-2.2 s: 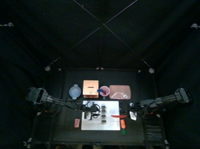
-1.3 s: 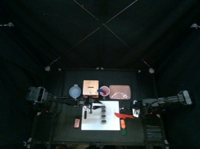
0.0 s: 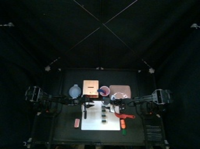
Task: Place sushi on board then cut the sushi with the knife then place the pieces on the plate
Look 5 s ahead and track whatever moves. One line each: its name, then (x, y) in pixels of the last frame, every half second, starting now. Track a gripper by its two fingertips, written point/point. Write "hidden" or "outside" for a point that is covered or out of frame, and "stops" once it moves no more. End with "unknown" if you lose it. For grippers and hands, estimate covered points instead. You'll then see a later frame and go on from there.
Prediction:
sushi roll piece: (103, 108) (103, 108) (103, 108) (112, 100) (114, 93) stops
right gripper: (105, 104)/(105, 108) (104, 105)/(104, 110) (103, 106)/(103, 109) (112, 99)/(112, 102) (114, 92)/(113, 94) (114, 91)/(113, 95) (112, 97)/(110, 102) (106, 107)/(106, 112) (105, 108)/(105, 113) (104, 109)/(104, 113) (103, 109)/(103, 112)

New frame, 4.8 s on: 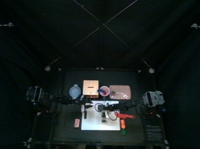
sushi roll piece: (103, 111) (103, 110) (103, 111) (103, 111) (103, 111) (105, 108) (113, 98) (116, 93) (117, 94) stops
right gripper: (103, 110)/(103, 113) (103, 108)/(103, 111) (103, 107)/(103, 111) (103, 108)/(103, 112) (103, 109)/(103, 113) (105, 107)/(105, 110) (113, 97)/(113, 100) (117, 91)/(115, 94) (116, 95)/(114, 98) (106, 111)/(107, 115) (103, 114)/(104, 119)

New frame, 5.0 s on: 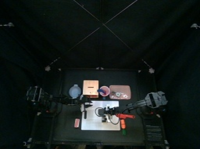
sushi roll piece: (103, 117) (103, 117) (111, 105) (118, 91) (120, 89) (121, 90) hidden (121, 90) stops
sushi roll piece: (104, 122) (104, 122) (104, 122) (104, 122) (104, 122) (104, 122) (104, 122) (104, 122) (104, 122) (109, 114) (116, 104)
right gripper: (103, 114)/(104, 119) (103, 115)/(104, 118) (112, 103)/(112, 106) (119, 90)/(118, 93) (121, 88)/(119, 91) (119, 92)/(117, 95) (112, 103)/(112, 108) (107, 115)/(107, 119) (104, 119)/(105, 123) (109, 112)/(110, 116) (117, 102)/(116, 105)

